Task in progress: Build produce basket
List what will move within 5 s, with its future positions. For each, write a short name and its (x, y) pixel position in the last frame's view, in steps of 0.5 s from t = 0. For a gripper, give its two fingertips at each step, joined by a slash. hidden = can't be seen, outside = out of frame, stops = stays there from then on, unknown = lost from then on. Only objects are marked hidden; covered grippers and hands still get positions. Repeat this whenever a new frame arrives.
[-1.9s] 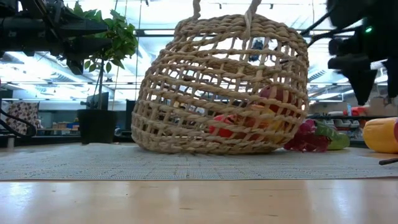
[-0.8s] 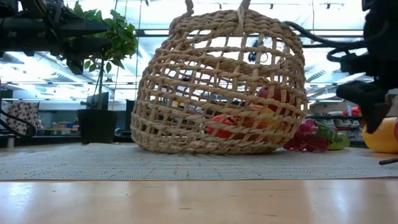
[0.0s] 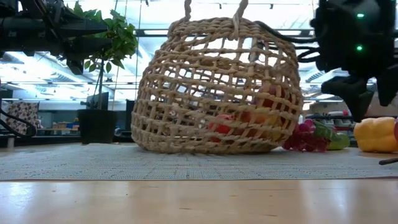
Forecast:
woven basket: (218, 89) (216, 91) (214, 90) (211, 89) stops
yellow bell pepper: (377, 134) (377, 134) (374, 134) (370, 134) stops
robot's right gripper: (360, 121)/(386, 105) (362, 114)/(371, 105) (365, 124)/(372, 117) (368, 135)/(372, 126) (328, 105)/(335, 105) (364, 68)/(363, 83) outside outside outside outside outside

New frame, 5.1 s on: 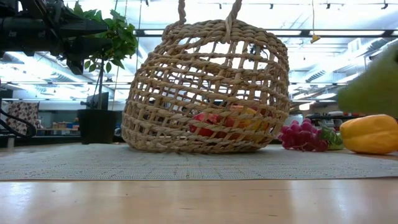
green pear: (384, 86) (354, 34) hidden hidden hidden (218, 0) (219, 7) (224, 37) (217, 60) (205, 68) (182, 96)
robot's right gripper: (394, 64)/(395, 76) outside/(336, 16) outside outside outside outside (229, 4)/outside (232, 22)/(229, 29) (222, 54)/(226, 65) (206, 50)/(208, 68) (207, 41)/(208, 61)

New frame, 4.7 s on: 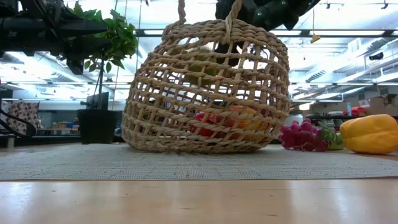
yellow bell pepper: (370, 134) (370, 134) (370, 134) (370, 134) (370, 134) (370, 134) (351, 105) (288, 7) hidden hidden hidden
green pear: (202, 69) (169, 114) (162, 123) stops
robot's right gripper: (202, 39)/(202, 61) (214, 21)/(216, 41) (289, 9)/(284, 33) (364, 83)/(355, 90) (370, 111)/(356, 112) (386, 136)/(366, 134) (364, 110)/(351, 113) outside/(288, 17) outside outside outside

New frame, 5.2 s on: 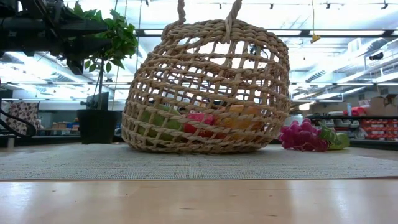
yellow bell pepper: hidden hidden hidden (201, 81) (190, 103) (184, 120) stops
robot's right gripper: outside outside (225, 2)/(231, 22) (204, 66)/(212, 75) (185, 75)/(193, 82) (198, 45)/(205, 57) (244, 10)/(253, 17) (286, 59)/(292, 62) (326, 96)/(315, 95) (339, 81)/(329, 89) (387, 59)/(369, 78)

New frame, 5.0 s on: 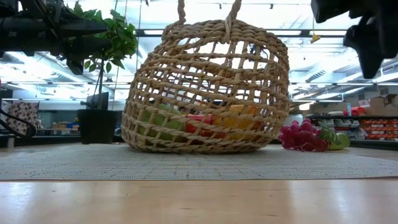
red apple: hidden hidden hidden hidden hidden hidden (262, 2) (231, 0) (225, 1) (219, 2) (216, 7)
robot's right gripper: (387, 59)/(369, 78) outside/(389, 90) outside outside outside (343, 77)/(338, 88) outside/(249, 6) outside outside (216, 8)/outside (206, 2)/outside

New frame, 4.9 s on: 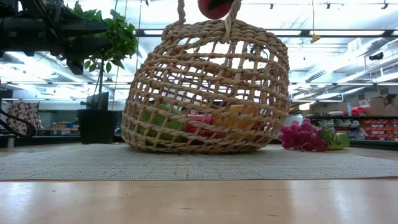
red apple: (215, 4) (218, 19) (220, 33) (221, 61) (217, 84) (211, 96) (197, 100) stops
robot's right gripper: (210, 6)/outside (200, 9)/(213, 23) (202, 17)/(220, 38) (199, 53)/(216, 71) (201, 77)/(217, 91) (200, 56)/(214, 72) outside/(224, 16) outside outside outside outside

